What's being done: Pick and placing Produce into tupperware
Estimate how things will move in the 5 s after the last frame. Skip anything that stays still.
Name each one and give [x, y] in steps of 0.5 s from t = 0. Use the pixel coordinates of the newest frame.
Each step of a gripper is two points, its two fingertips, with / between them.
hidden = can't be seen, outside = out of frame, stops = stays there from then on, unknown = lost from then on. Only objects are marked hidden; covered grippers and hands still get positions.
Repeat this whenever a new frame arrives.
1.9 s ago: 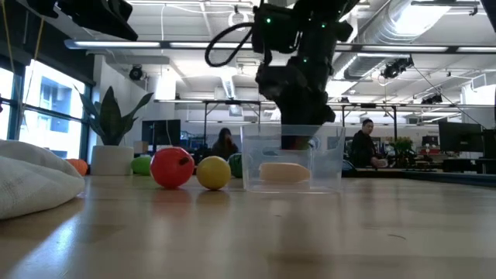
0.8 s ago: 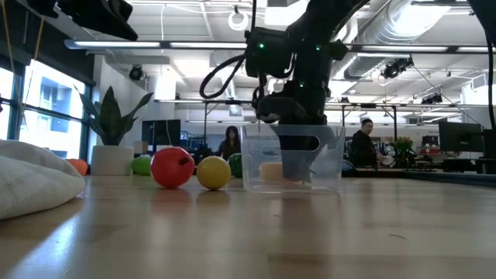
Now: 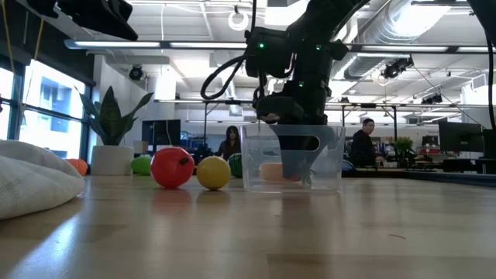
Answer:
robot's left gripper: [137, 40]/[137, 40] [137, 40]/[137, 40] [137, 40]/[137, 40] [137, 40]/[137, 40] [137, 40]/[137, 40] [137, 40]/[137, 40] [137, 40]/[137, 40] [137, 40]/[137, 40] [137, 40]/[137, 40] [139, 37]/[139, 37] [147, 32]/[147, 32]
robot's right gripper: [288, 171]/[296, 172] [287, 170]/[298, 173] [284, 133]/[296, 139] [299, 53]/[306, 59] [360, 39]/[362, 46] [397, 22]/[393, 29] [410, 26]/[407, 29] [411, 32]/[411, 32] stops

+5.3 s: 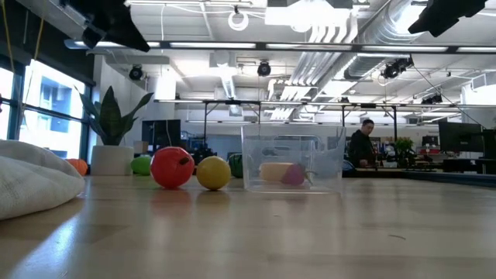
robot's left gripper: [151, 50]/[151, 50] [152, 75]/[152, 75] [182, 118]/[182, 118] [186, 127]/[186, 127] [196, 127]/[196, 127] [197, 129]/[197, 129] [174, 136]/[174, 136] [168, 142]/[177, 143] [157, 144]/[184, 148] [150, 158]/[182, 163] [153, 170]/[185, 172]

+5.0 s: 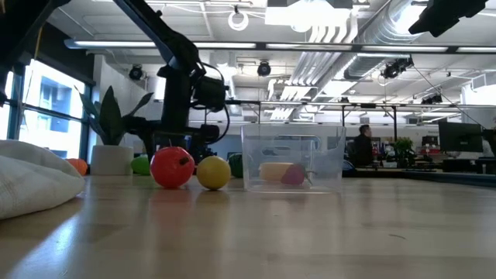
green toy starfruit: hidden hidden hidden hidden hidden hidden hidden hidden [230, 79] [270, 76] [277, 114]
robot's left gripper: [153, 170]/[185, 172] [152, 177]/[182, 180] [157, 178]/[181, 181] [157, 179]/[180, 181] [157, 179]/[180, 181] [158, 179]/[180, 181] [161, 170]/[181, 172] [183, 131]/[203, 127] [227, 95]/[246, 84] [264, 94]/[287, 86] [264, 132]/[290, 127]

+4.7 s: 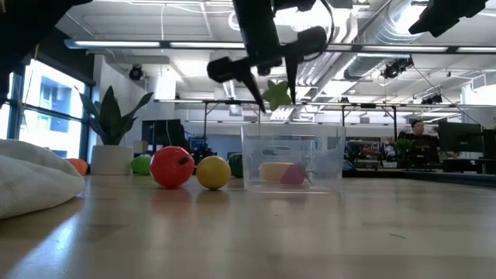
purple toy radish: [293, 174] [293, 174] [294, 174] [288, 175] [288, 175] [288, 175] [285, 174] [275, 173] [267, 173] [268, 173] [264, 173]
green toy starfruit: [277, 95] [278, 126] [276, 149] [278, 152] [279, 153] [279, 155] [280, 158] [279, 161] [278, 164] stops
clear plastic container: [293, 158] [293, 158] [292, 157] [291, 158] [291, 158] [292, 158] [293, 156] [294, 150] [295, 145] [295, 145] [292, 148]
tan toy potato: [284, 172] [284, 172] [284, 172] [284, 172] [284, 172] [285, 172] [287, 171] [291, 168] [295, 165] stops
robot's left gripper: [267, 113]/[292, 106] [264, 145]/[291, 141] [266, 164]/[293, 160] [264, 165]/[291, 162] [263, 172]/[291, 169] [266, 172]/[295, 169] [266, 176]/[294, 174] [264, 181]/[291, 180] [261, 180]/[287, 179] [264, 175]/[289, 174] [263, 173]/[295, 172]

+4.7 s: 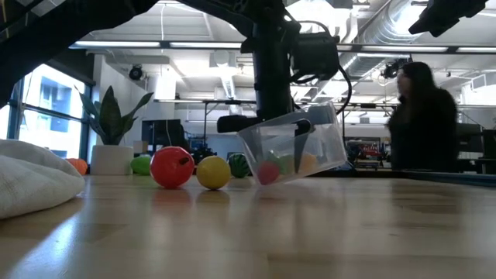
purple toy radish: [268, 173] [261, 174] [253, 174] [247, 175] stops
green toy starfruit: [279, 165] [275, 166] [271, 167] stops
clear plastic container: [295, 145] [289, 150] [284, 154] [279, 158] stops
tan toy potato: [298, 164] [296, 167] [294, 170] stops
robot's left gripper: [264, 173]/[295, 173] [261, 168]/[293, 167] [266, 153]/[297, 152] [262, 124]/[289, 124] [269, 118]/[278, 121] [301, 121]/[299, 122] [271, 131]/[268, 131] [248, 114]/[246, 114] [244, 102]/[244, 102] [253, 107]/[256, 106] [252, 106]/[255, 106]

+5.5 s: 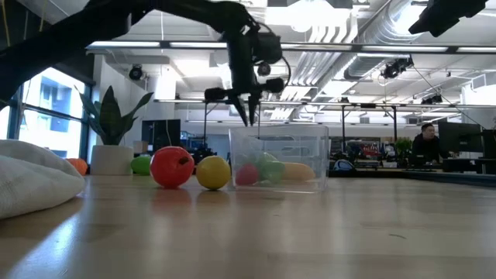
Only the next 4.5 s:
robot's left gripper: [246, 125]/[249, 125] [233, 132]/[236, 131] [236, 135]/[242, 134] [231, 139]/[250, 137] [228, 155]/[250, 153] [231, 162]/[259, 159] [233, 169]/[262, 165] [241, 170]/[270, 165] [243, 172]/[271, 166] [239, 172]/[266, 168]

